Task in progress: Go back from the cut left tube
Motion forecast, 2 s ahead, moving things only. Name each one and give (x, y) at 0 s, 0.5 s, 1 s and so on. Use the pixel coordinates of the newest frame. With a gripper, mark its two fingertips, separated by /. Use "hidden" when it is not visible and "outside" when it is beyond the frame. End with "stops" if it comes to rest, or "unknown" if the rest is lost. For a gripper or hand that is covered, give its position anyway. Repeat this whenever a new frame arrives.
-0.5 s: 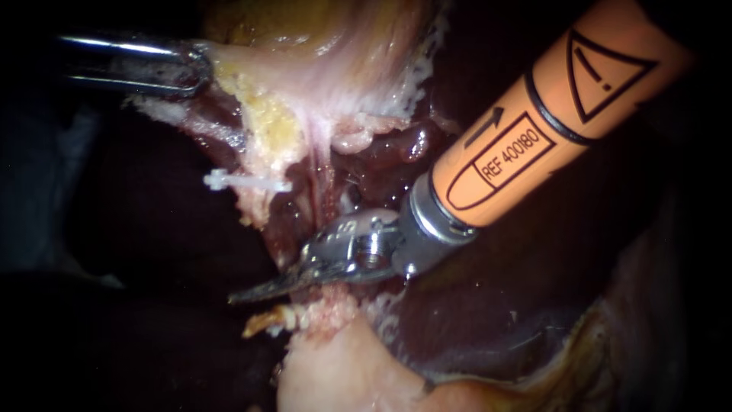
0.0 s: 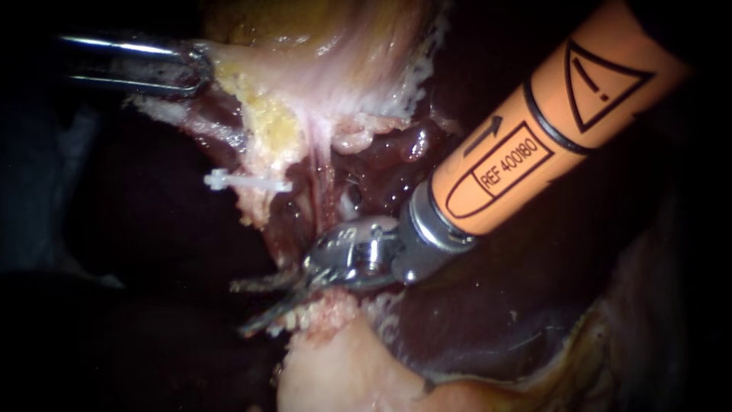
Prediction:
right gripper (curved scissors): (231, 288)/(239, 335) (225, 287)/(236, 340) (311, 265)/(327, 332) (435, 206)/(446, 280) (467, 203)/(472, 276)

